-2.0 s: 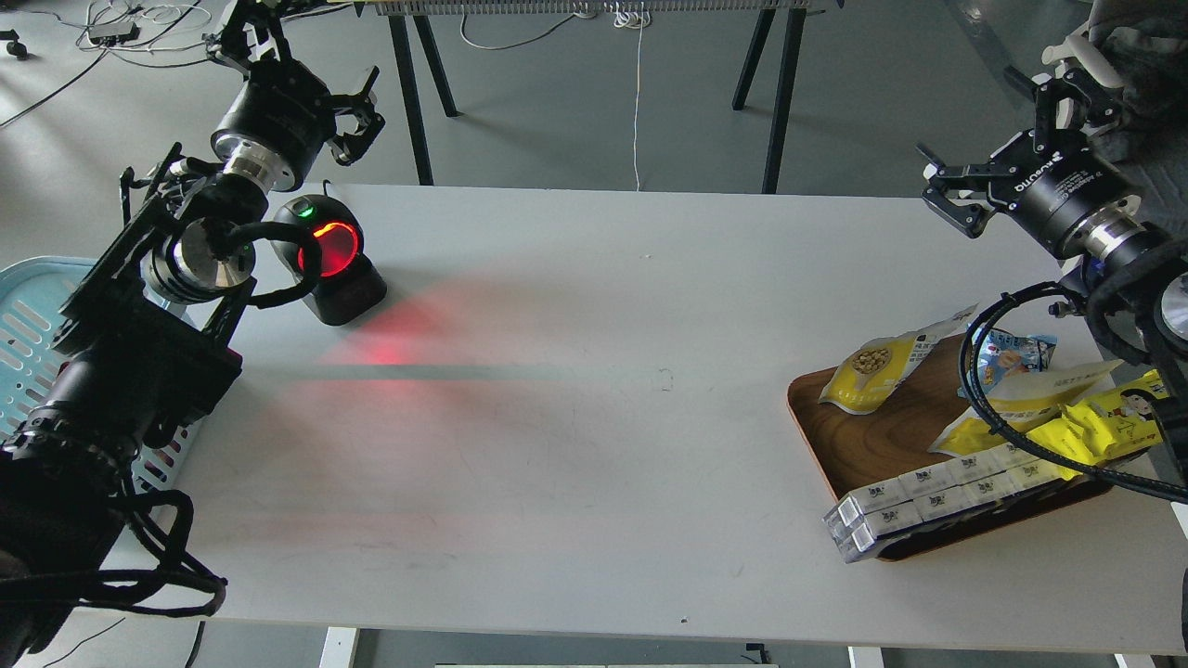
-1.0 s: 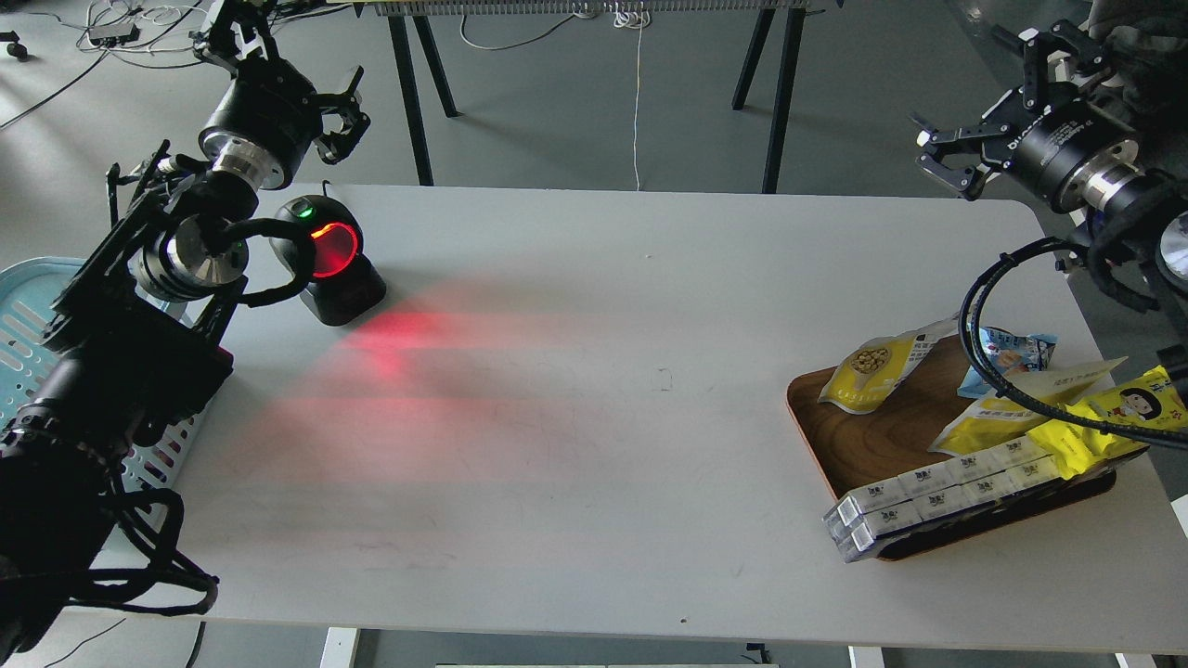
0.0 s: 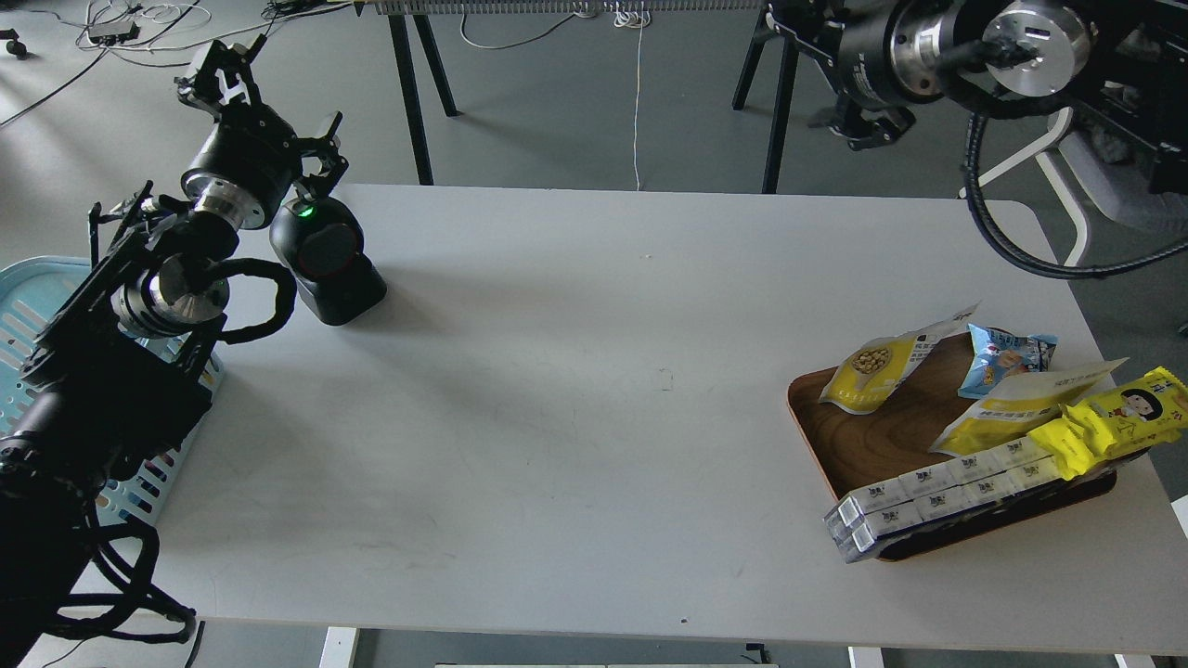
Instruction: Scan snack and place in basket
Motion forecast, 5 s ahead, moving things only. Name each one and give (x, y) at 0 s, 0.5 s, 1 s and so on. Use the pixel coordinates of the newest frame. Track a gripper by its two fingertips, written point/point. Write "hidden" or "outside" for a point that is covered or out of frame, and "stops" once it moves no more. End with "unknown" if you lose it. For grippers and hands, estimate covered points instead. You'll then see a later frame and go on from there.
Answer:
yellow and white snack pouch: (885, 366) (885, 366) (885, 366) (885, 366) (885, 366) (890, 362) (875, 283) (772, 244) (628, 314) (570, 388) (572, 381)
robot's left gripper: (286, 64)/(354, 132) (280, 58)/(348, 128) (285, 51)/(354, 122) (280, 49)/(350, 120) (280, 48)/(350, 119) (280, 47)/(350, 118) (280, 48)/(349, 119) (278, 47)/(348, 119) (282, 37)/(353, 110) (288, 24)/(361, 99) (280, 26)/(352, 101)
robot's right gripper: (777, 63)/(826, 138) (885, 180)/(934, 266) (900, 243)/(942, 325) (890, 296)/(921, 353) (889, 345)/(899, 365) (908, 339)/(908, 339) (911, 238)/(911, 238) (807, 174)/(807, 174) (638, 280)/(638, 280) (575, 353)/(575, 353) (552, 309)/(602, 386)

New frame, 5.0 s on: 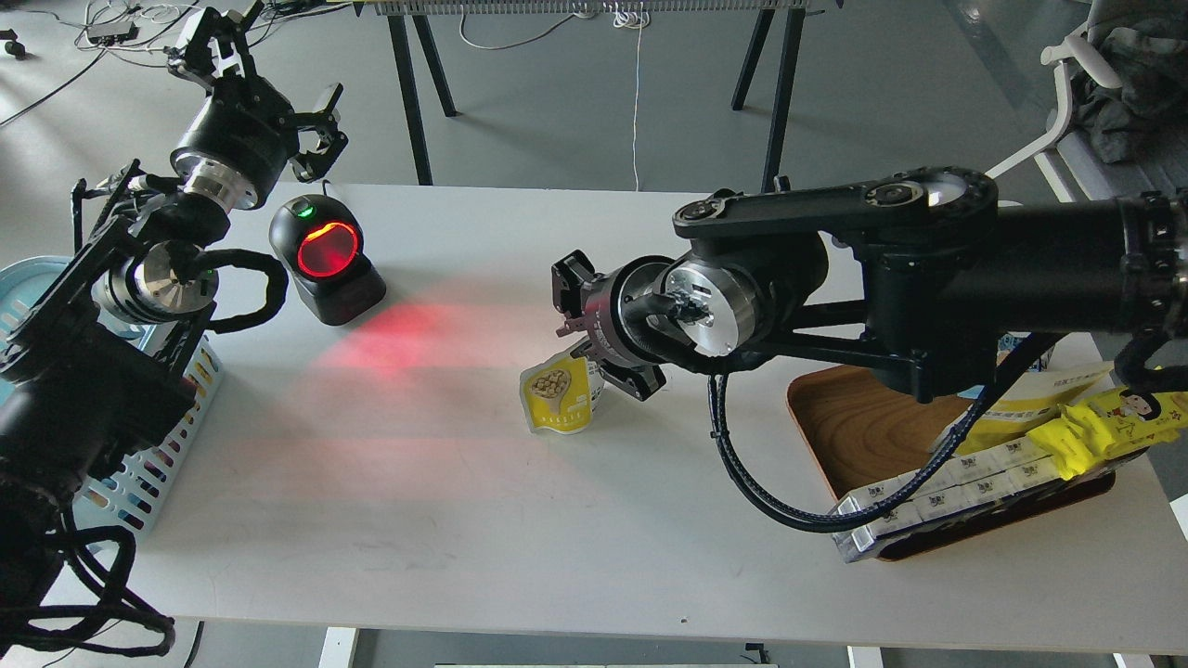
robot's left gripper: (280, 27)/(352, 101) (260, 28)/(333, 103) outside/(251, 39) outside outside/(191, 6) (329, 115)/(260, 110) (494, 249)/(433, 191) (587, 303)/(527, 238) (617, 356)/(558, 292) (611, 398)/(555, 336) (593, 375)/(560, 342)
robot's right gripper: (552, 308)/(602, 385) (598, 233)/(642, 318) (899, 38)/(886, 147) (1003, 71)/(968, 171) (1033, 125)/(996, 216) (1019, 82)/(972, 175) (989, 109)/(941, 194) (949, 123)/(904, 205) (914, 133)/(875, 214) (922, 148)/(884, 227) (922, 143)/(884, 223)

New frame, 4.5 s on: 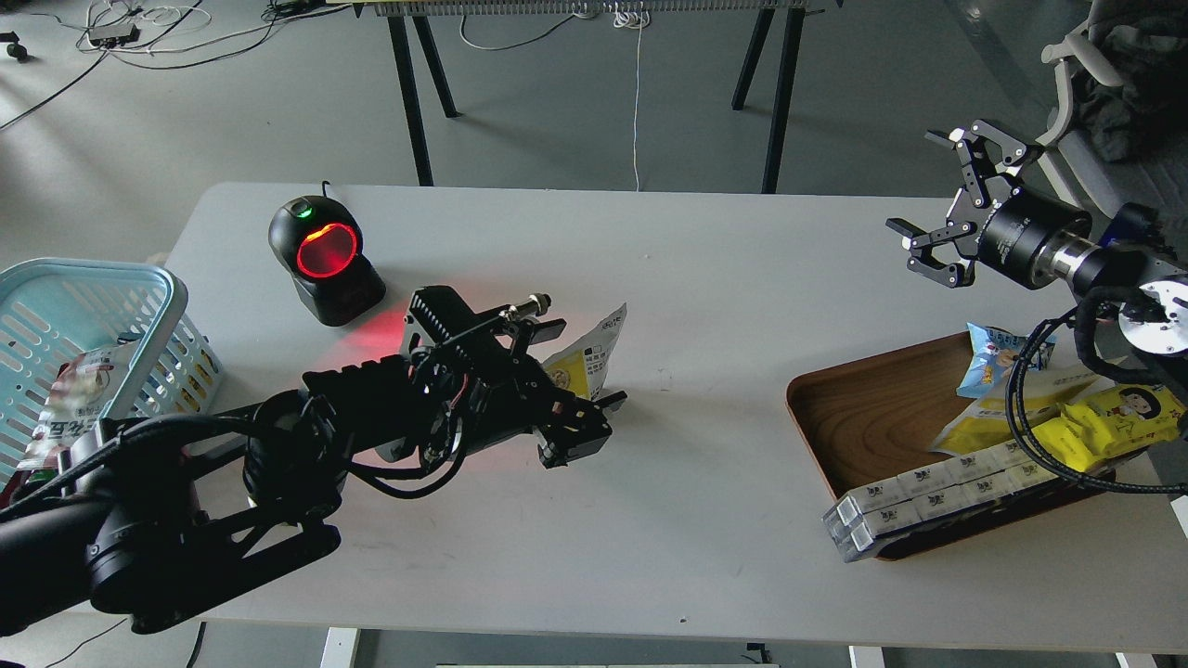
yellow and white snack pouch: (572, 380) (574, 379) (575, 375) (558, 314) (477, 282) (451, 281) (435, 287) (419, 296) (407, 300) (429, 292) (467, 274)
robot's left gripper: (612, 398)/(555, 337) (592, 375)/(560, 343) (553, 354)/(553, 354) (543, 300)/(542, 299) (452, 262)/(451, 261) (407, 260)/(406, 259) (403, 263)/(402, 262) (386, 279)/(385, 278) (383, 271)/(382, 269) (411, 262)/(409, 261) (458, 238)/(456, 236)

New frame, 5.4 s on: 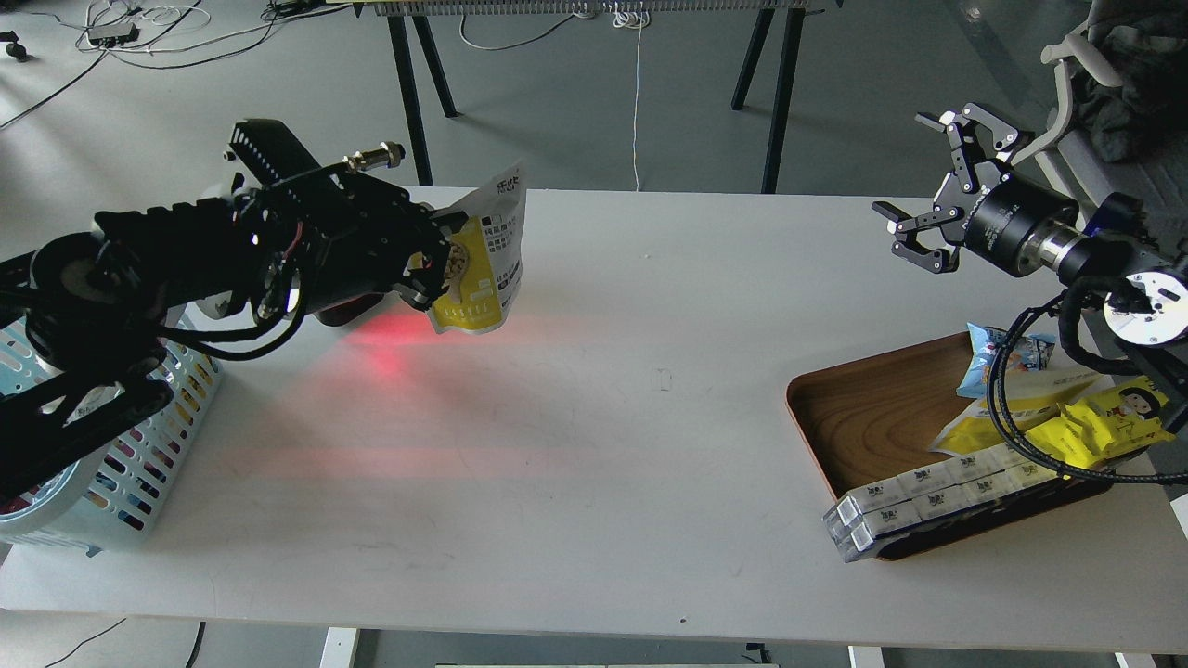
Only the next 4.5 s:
yellow and white snack pouch: (477, 258) (276, 88) hidden (2, 304) (6, 370) (18, 418) (24, 445) stops
robot's left gripper: (452, 225)/(451, 224) (277, 15)/(275, 13) outside outside outside outside outside outside outside outside/(304, 69)
robot's right gripper: (911, 130)/(871, 210) (920, 115)/(875, 196) (933, 44)/(875, 131) (917, 47)/(860, 133) (913, 52)/(857, 137) (912, 55)/(856, 140) (911, 57)/(856, 142) (895, 50)/(839, 135) outside/(882, 86) (988, 51)/(903, 127)

